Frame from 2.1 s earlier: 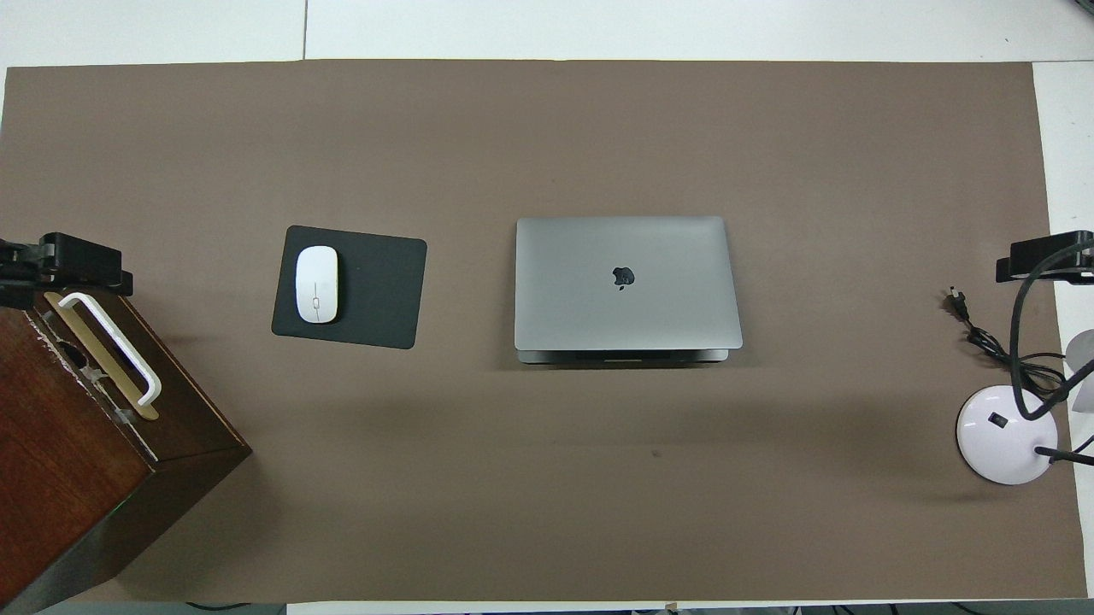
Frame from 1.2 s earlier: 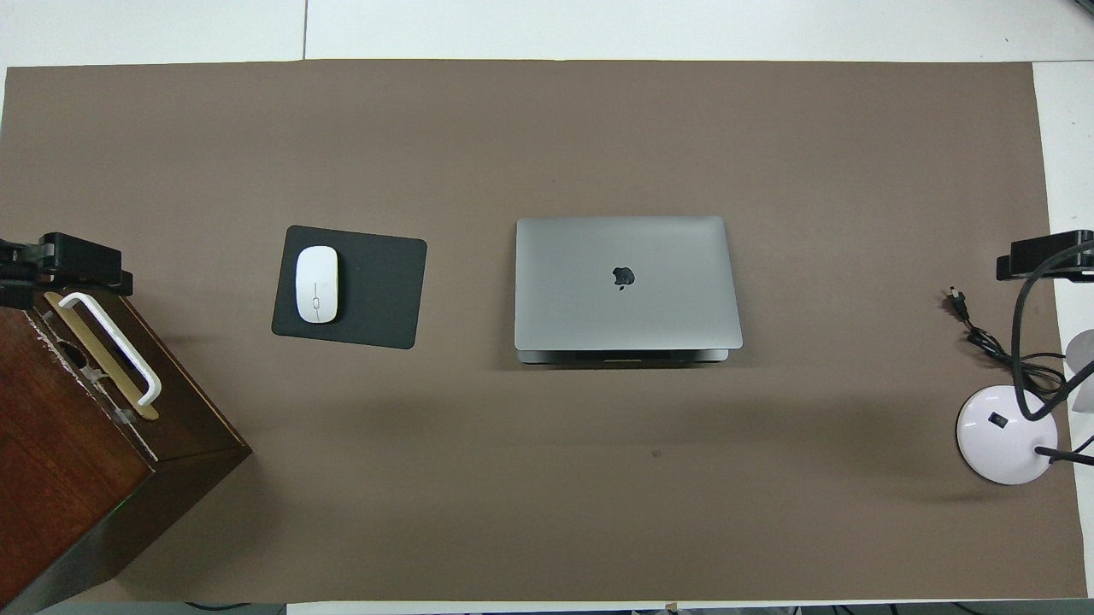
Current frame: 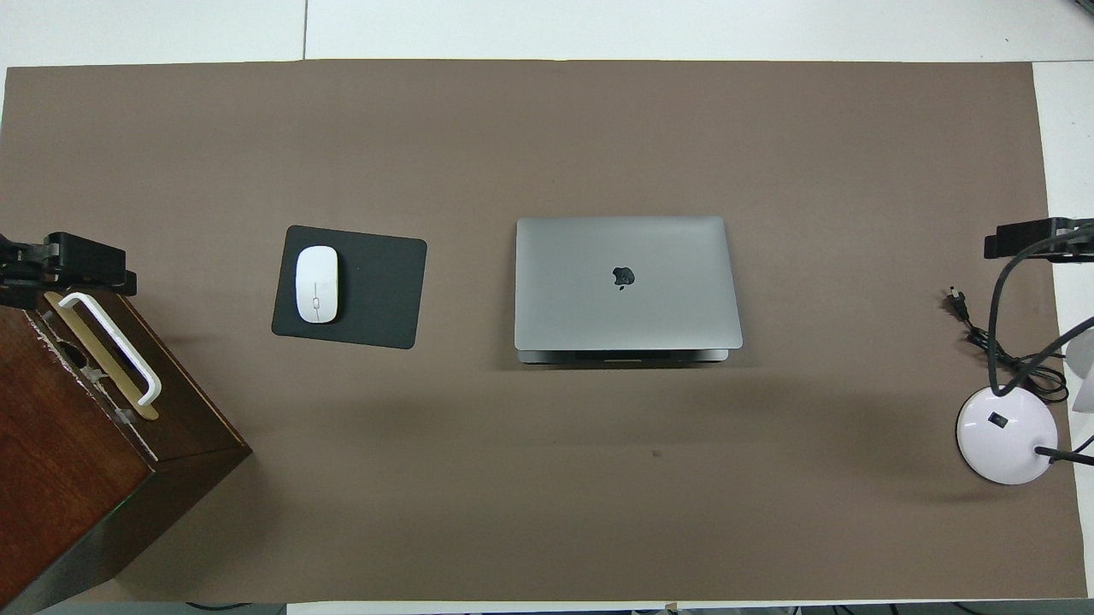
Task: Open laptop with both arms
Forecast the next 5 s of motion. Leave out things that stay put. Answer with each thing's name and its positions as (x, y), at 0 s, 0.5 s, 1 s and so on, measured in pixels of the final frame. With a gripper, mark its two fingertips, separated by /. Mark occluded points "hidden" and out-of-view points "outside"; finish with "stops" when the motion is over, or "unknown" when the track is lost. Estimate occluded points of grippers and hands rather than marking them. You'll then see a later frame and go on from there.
robot's left gripper: (126, 284)/(31, 298) (107, 280)/(68, 288) (83, 252)/(82, 253) (134, 221)/(133, 221) (251, 259)/(250, 259) (355, 317)/(355, 316) (427, 342)/(427, 342) (487, 351)/(486, 351) (504, 352)/(504, 352) (511, 336)/(510, 336) (517, 328)/(517, 328)
robot's right gripper: (1078, 250)/(993, 246) (906, 227)/(842, 212) (706, 277)/(652, 243) (652, 318)/(616, 277) (642, 335)/(614, 296) (638, 342)/(614, 305) (636, 344)/(614, 305) (621, 346)/(598, 306) (608, 365)/(585, 325) (613, 372)/(590, 332) (621, 364)/(599, 324)

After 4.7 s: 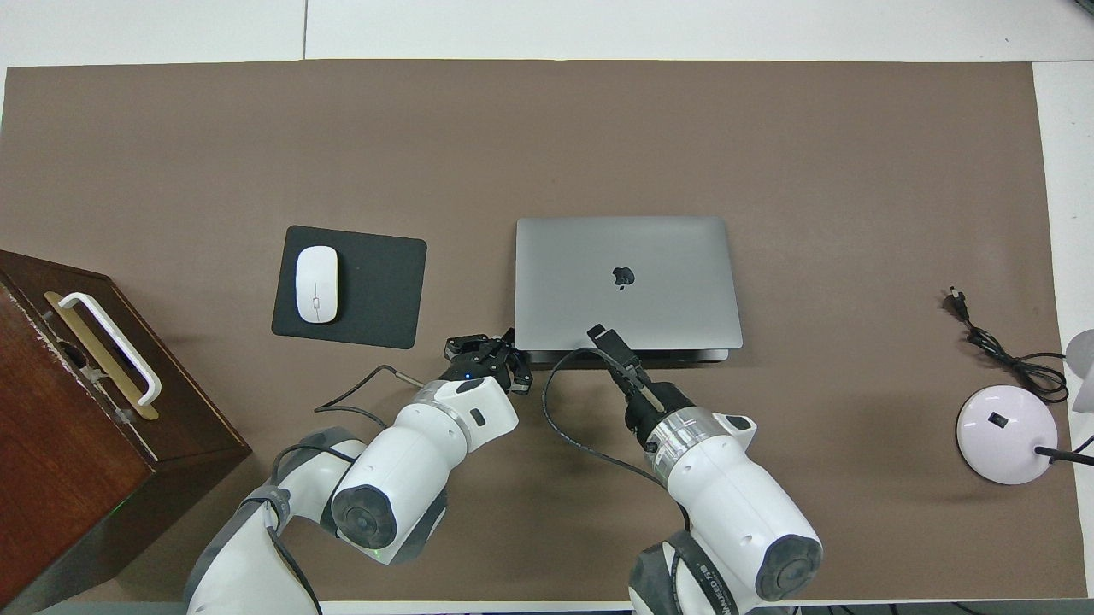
robot's right gripper: (617, 369)/(594, 329) (621, 362)/(598, 322) (622, 349)/(599, 309) (616, 340)/(591, 298) (603, 326)/(577, 282) (601, 300)/(575, 251) (599, 286)/(571, 235) (594, 273)/(563, 219) (625, 230)/(590, 171) (648, 195)/(609, 135) (670, 177)/(626, 119)

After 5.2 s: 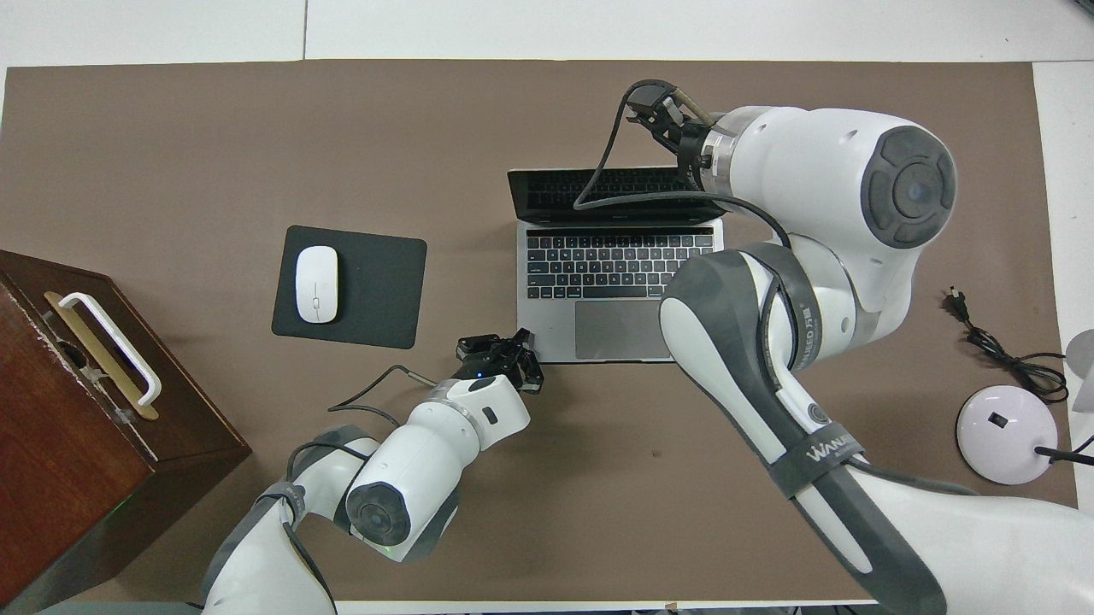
robot's left gripper: (526, 331)/(526, 331) (526, 331)/(526, 331) (526, 331)/(526, 331) (530, 321)/(530, 321) (521, 319)/(520, 319) (475, 316)/(475, 315) (367, 310)/(366, 310) (291, 298)/(233, 295) (190, 286)/(103, 289) (91, 260)/outside (84, 250)/outside
robot's right gripper: (680, 170)/(636, 114) (691, 166)/(642, 113) (752, 179)/(689, 139) (925, 206)/(845, 183) (1075, 251)/(982, 245) (1088, 280)/(993, 273) outside/(1005, 275) outside/(1002, 275) outside/(1000, 275) outside/(1008, 274) outside/(1017, 275)

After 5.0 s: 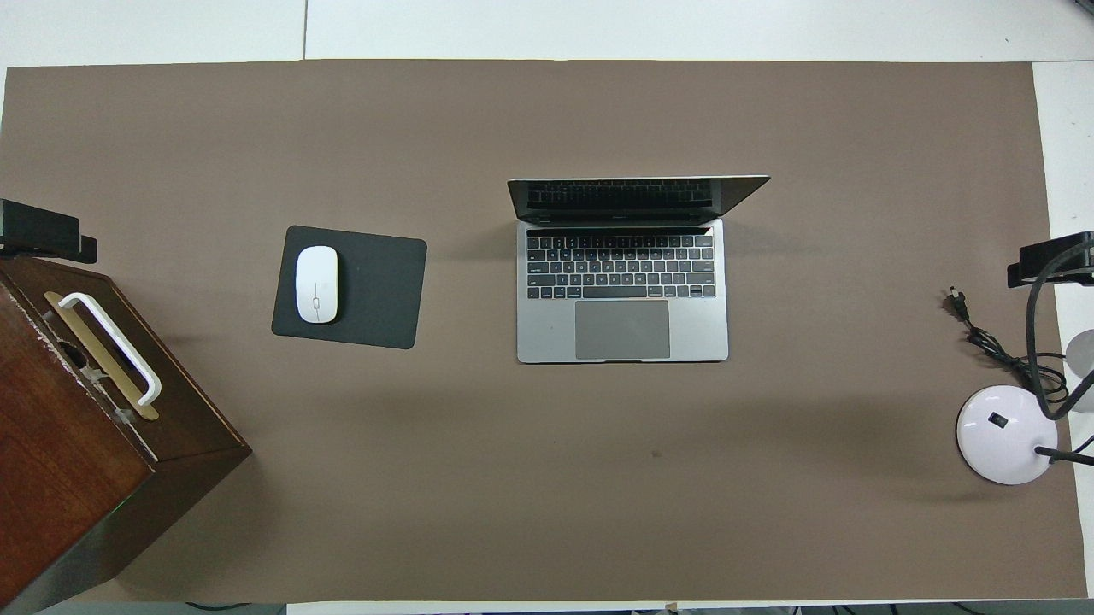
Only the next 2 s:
robot's left gripper: (84, 250)/outside (107, 249)/(13, 259) (121, 262)/(30, 272) stops

